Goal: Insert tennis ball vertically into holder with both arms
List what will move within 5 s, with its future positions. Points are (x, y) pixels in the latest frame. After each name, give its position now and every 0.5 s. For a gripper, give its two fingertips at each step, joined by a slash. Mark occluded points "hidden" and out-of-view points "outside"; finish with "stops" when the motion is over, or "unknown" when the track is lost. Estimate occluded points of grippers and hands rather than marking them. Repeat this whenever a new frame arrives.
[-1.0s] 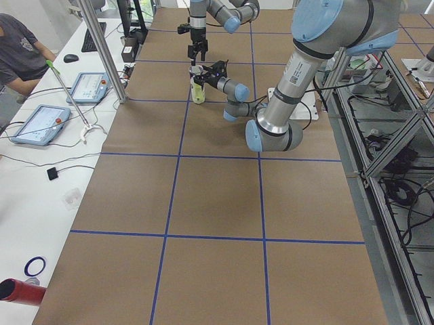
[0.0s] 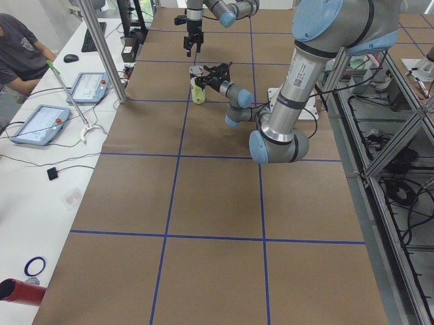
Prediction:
robot's left gripper: (192, 74)/(203, 67) (181, 82)/(190, 73) (157, 114)/(164, 104) (131, 138)/(138, 128) (120, 163)/(129, 150) (134, 186)/(140, 168) (157, 197)/(160, 177) (164, 203)/(166, 181) (169, 218)/(171, 195) (171, 225)/(172, 202) (174, 219)/(174, 196)
robot's right gripper: (190, 57)/(199, 53) (187, 46)/(194, 42) (186, 39)/(192, 34) (187, 35)/(191, 28) (190, 33)/(193, 26) (193, 30)/(195, 23) (198, 22)/(199, 16) (203, 17)/(203, 11) stops

